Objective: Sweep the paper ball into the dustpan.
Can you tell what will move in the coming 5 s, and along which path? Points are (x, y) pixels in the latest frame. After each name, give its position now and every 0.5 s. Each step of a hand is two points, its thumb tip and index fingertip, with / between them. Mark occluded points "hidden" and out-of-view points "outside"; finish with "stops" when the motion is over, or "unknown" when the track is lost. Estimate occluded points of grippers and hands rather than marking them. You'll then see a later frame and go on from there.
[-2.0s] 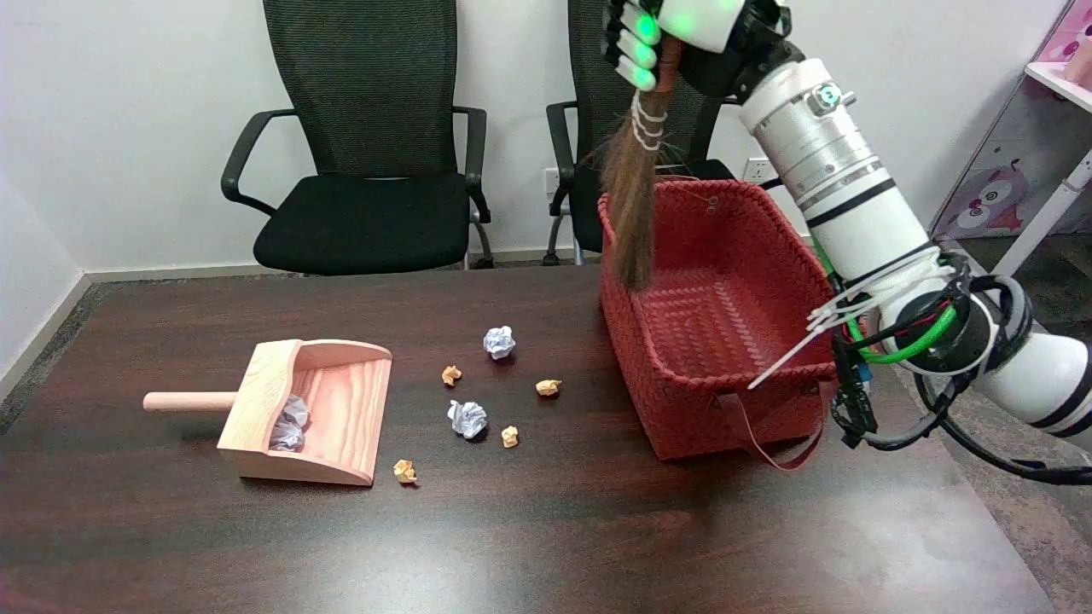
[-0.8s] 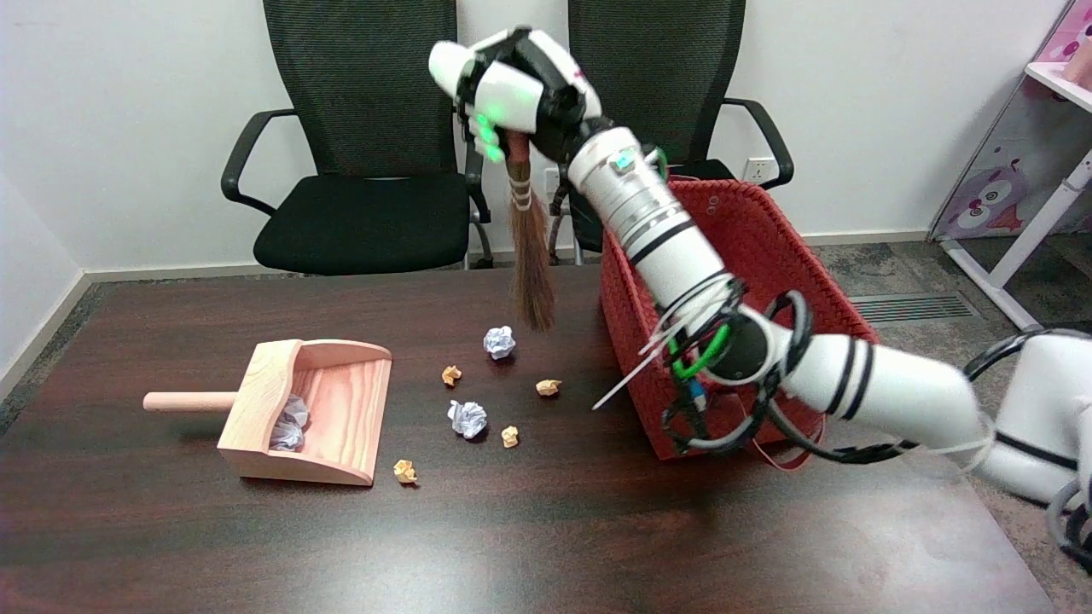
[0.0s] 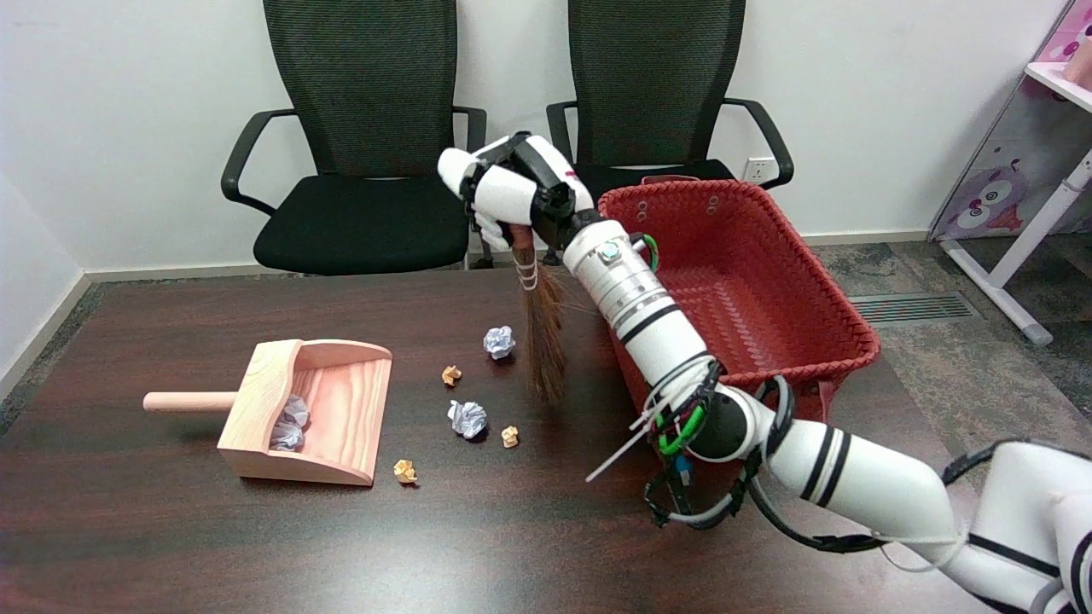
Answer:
brown straw hand broom: (536, 304) (573, 321) (584, 334) (567, 363) (515, 367) (467, 368) (423, 363) (411, 314) (422, 295) (428, 299) (432, 306)
crumpled white paper ball: (498, 343) (498, 343) (498, 343) (498, 343) hidden hidden (445, 345) stops
crumpled white paper ball: (467, 418) (467, 418) (467, 418) (467, 418) (467, 418) (455, 422) (409, 448) (400, 454) stops
small orange paper ball: (450, 375) (450, 375) (450, 375) (450, 375) (450, 375) (449, 377) (415, 389) hidden (408, 392) stops
small orange paper ball: (548, 387) (548, 387) (548, 387) (548, 387) hidden hidden hidden (418, 428) stops
small orange paper ball: (510, 437) (510, 437) (510, 437) (510, 437) (510, 437) (476, 445) (431, 473) (421, 479) stops
white five-fingered robot hand: (459, 188)/(497, 227) (454, 230)/(507, 261) (450, 276)/(503, 295) (416, 300)/(469, 319) (374, 290)/(425, 316) (338, 264)/(382, 300) (342, 231)/(374, 268) (386, 157)/(416, 191) (388, 140)/(421, 177) (360, 172)/(398, 204) (328, 211)/(371, 238)

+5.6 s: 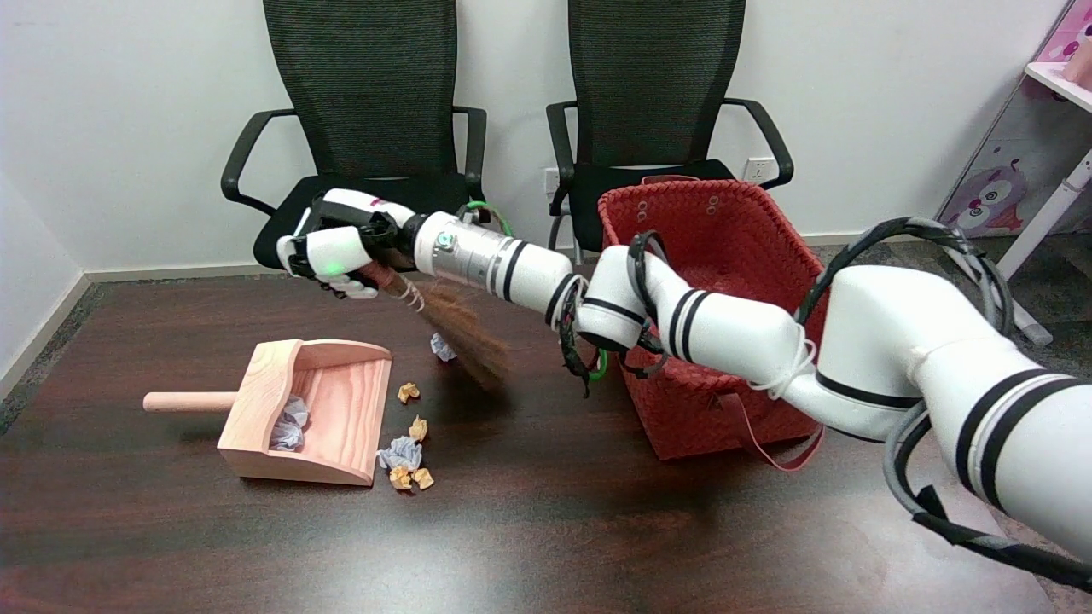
brown straw hand broom: (437, 314) (378, 328) (320, 341) (282, 345) (317, 346) (364, 372) (355, 433) (328, 505) (335, 531) (344, 529) (353, 527)
crumpled white paper ball: (445, 345) (397, 377) (350, 409) (327, 424) (340, 416) (340, 416) (340, 416) hidden hidden hidden hidden
crumpled white paper ball: (401, 454) (389, 475) (376, 496) (369, 508) stops
small orange paper ball: (408, 392) hidden hidden hidden hidden (328, 455) (328, 455) hidden hidden hidden hidden
small orange paper ball: (418, 428) (402, 445) (387, 462) (377, 472) (377, 472) (377, 472) hidden (377, 472) stops
small orange paper ball: (399, 478) (399, 497) (398, 517) (398, 529) stops
white five-fingered robot hand: (290, 259)/(338, 278) (270, 219)/(319, 244) (251, 179)/(300, 210) (235, 144)/(287, 180) (247, 163)/(298, 203) (284, 206)/(328, 247) (307, 247)/(347, 292) (299, 313)/(342, 360) (293, 363)/(339, 406) (295, 367)/(342, 407) (298, 371)/(346, 407)

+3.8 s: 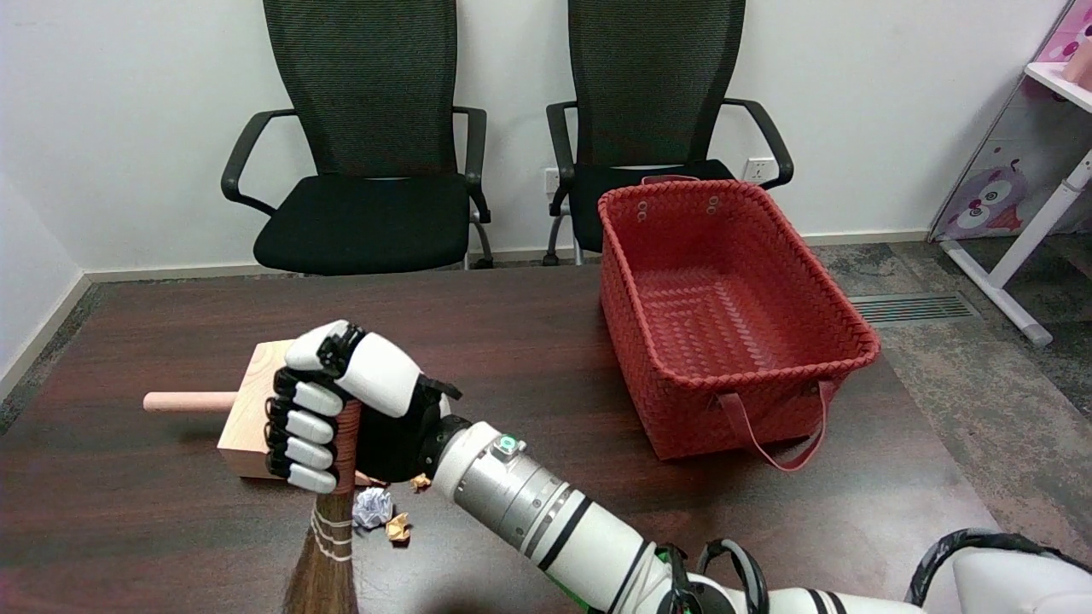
brown straw hand broom: (331, 532) (340, 530) (349, 528) (364, 519) (387, 499) (410, 480) (427, 460) (442, 440) (457, 420) (442, 370) (464, 235)
crumpled white paper ball: (369, 508) (369, 508) (369, 508) (369, 508) hidden hidden hidden hidden (502, 367) stops
small orange paper ball: (377, 472) (377, 472) (377, 472) (377, 472) hidden hidden hidden hidden (464, 345) stops
small orange paper ball: (421, 479) (421, 479) (421, 479) (421, 479) hidden hidden hidden hidden (486, 401) stops
small orange paper ball: (398, 529) (398, 529) (398, 529) (398, 529) hidden hidden hidden hidden (508, 409) stops
white five-fingered robot hand: (292, 362)/(338, 406) (294, 366)/(341, 407) (297, 369)/(344, 407) (302, 366)/(349, 400) (311, 351)/(356, 381) (319, 336)/(364, 362) (321, 326)/(366, 352) (321, 318)/(366, 345) (321, 310)/(367, 338) (329, 225)/(379, 256) (382, 55)/(432, 94)

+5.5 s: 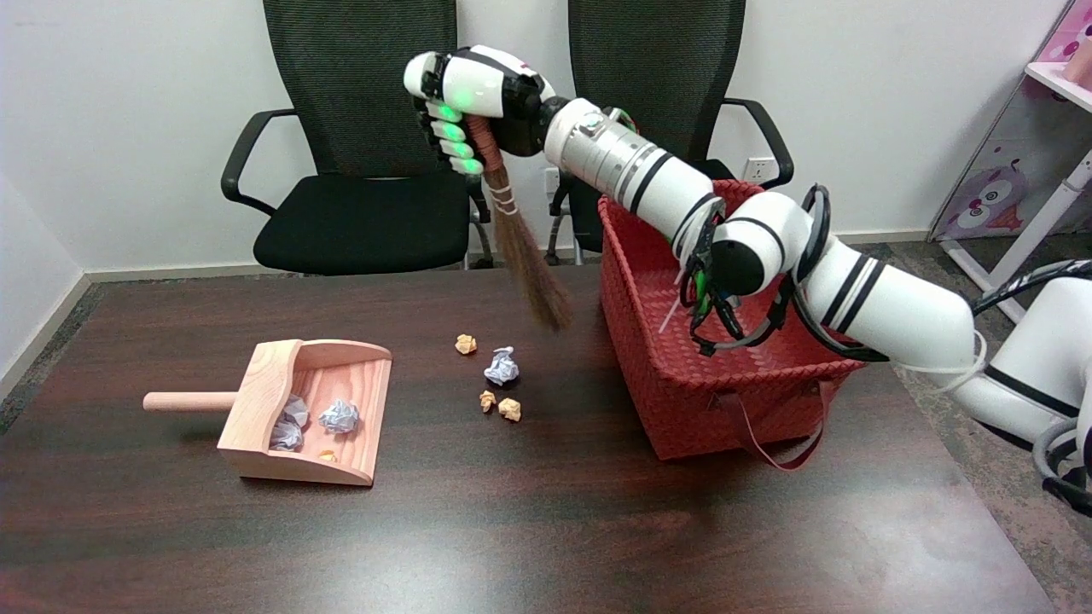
brown straw hand broom: (515, 225) (533, 252) (517, 290) (493, 329) (478, 350) (469, 364) (459, 375) (446, 374) (434, 367) (423, 364) (417, 361)
crumpled white paper ball: (502, 367) (502, 367) (502, 367) (502, 367) (499, 369) (487, 380) (470, 393) (452, 402) (437, 409) (420, 414) (411, 414)
small orange paper ball: (486, 401) (486, 401) (486, 401) (486, 401) (486, 401) (485, 402) (472, 413) hidden (432, 438) (420, 442) (409, 445)
small orange paper ball: (508, 409) (508, 409) (508, 409) (508, 409) (508, 409) (508, 409) (492, 424) (470, 436) (445, 443) (425, 448) (415, 451)
white five-fingered robot hand: (415, 87)/(459, 116) (413, 153)/(456, 182) (372, 216)/(418, 238) (331, 275)/(381, 289) (322, 300)/(370, 310) (314, 305)/(362, 321) (308, 297)/(353, 320) (306, 276)/(345, 304) (309, 251)/(344, 285) (315, 237)/(349, 273) (324, 223)/(354, 255)

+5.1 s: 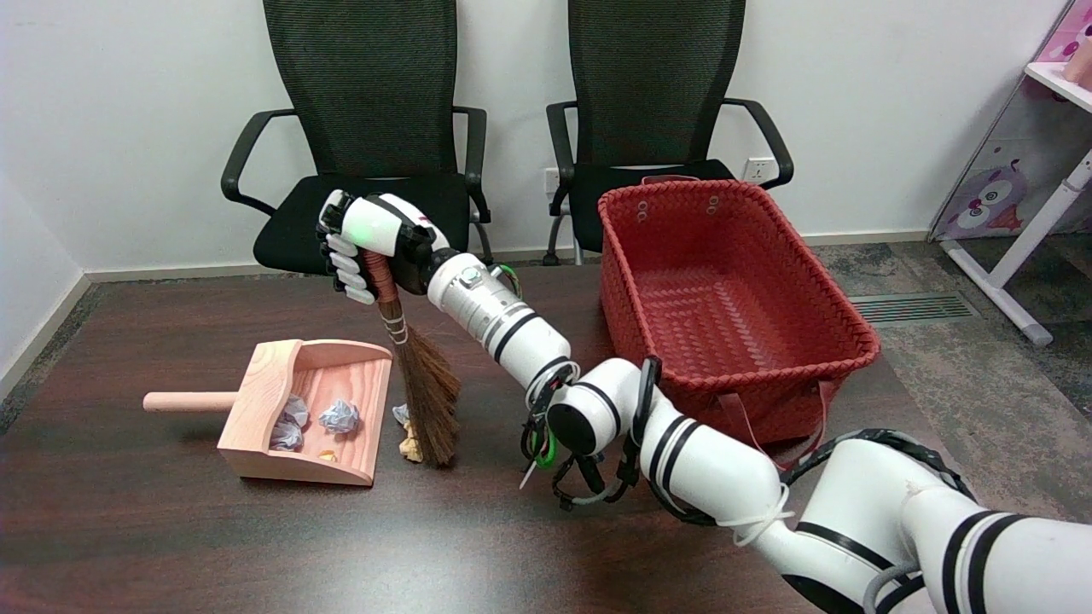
brown straw hand broom: (416, 360) (406, 356) (391, 354) (384, 343) (388, 318) (398, 295) (436, 275) (462, 266) (451, 291) (440, 317) (420, 348)
crumpled white paper ball: (409, 414) (394, 414) (371, 428) (357, 437) stops
small orange paper ball: (408, 445) (398, 442) (385, 451) stops
white five-fingered robot hand: (326, 220)/(355, 251) (334, 208)/(360, 241) (338, 198)/(361, 232) (335, 183)/(359, 217) (323, 159)/(353, 193) (314, 140)/(351, 175) (313, 141)/(368, 181) (314, 148)/(380, 190) (292, 182)/(362, 220) (269, 218)/(342, 252) (240, 246)/(319, 282)

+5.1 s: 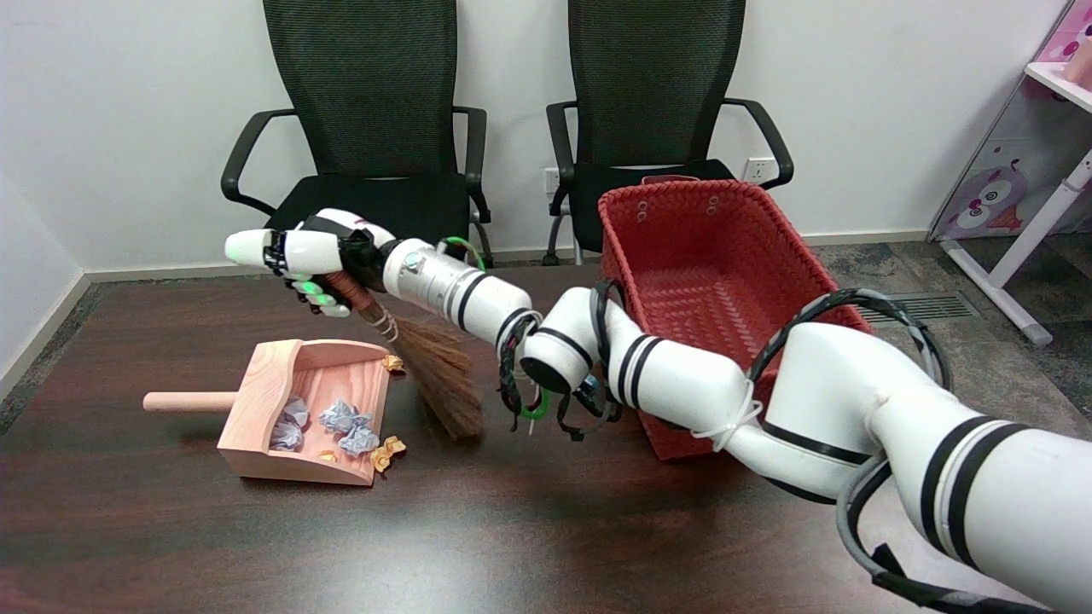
brown straw hand broom: (415, 355) (370, 358) (330, 332) (322, 267) (361, 224) (427, 236) (477, 283) (477, 322) (450, 340) (404, 330) (382, 351)
small orange paper ball: (394, 363) hidden (336, 389) hidden (336, 389) stops
white five-fingered robot hand: (234, 251)/(314, 288) (195, 232)/(274, 280) (159, 175)/(242, 225) (195, 74)/(270, 135) (293, 17)/(349, 81) (365, 54)/(413, 108) (385, 134)/(428, 179) (339, 203)/(386, 244) (270, 254)/(325, 293) (214, 280)/(277, 323) (198, 307)/(259, 345)

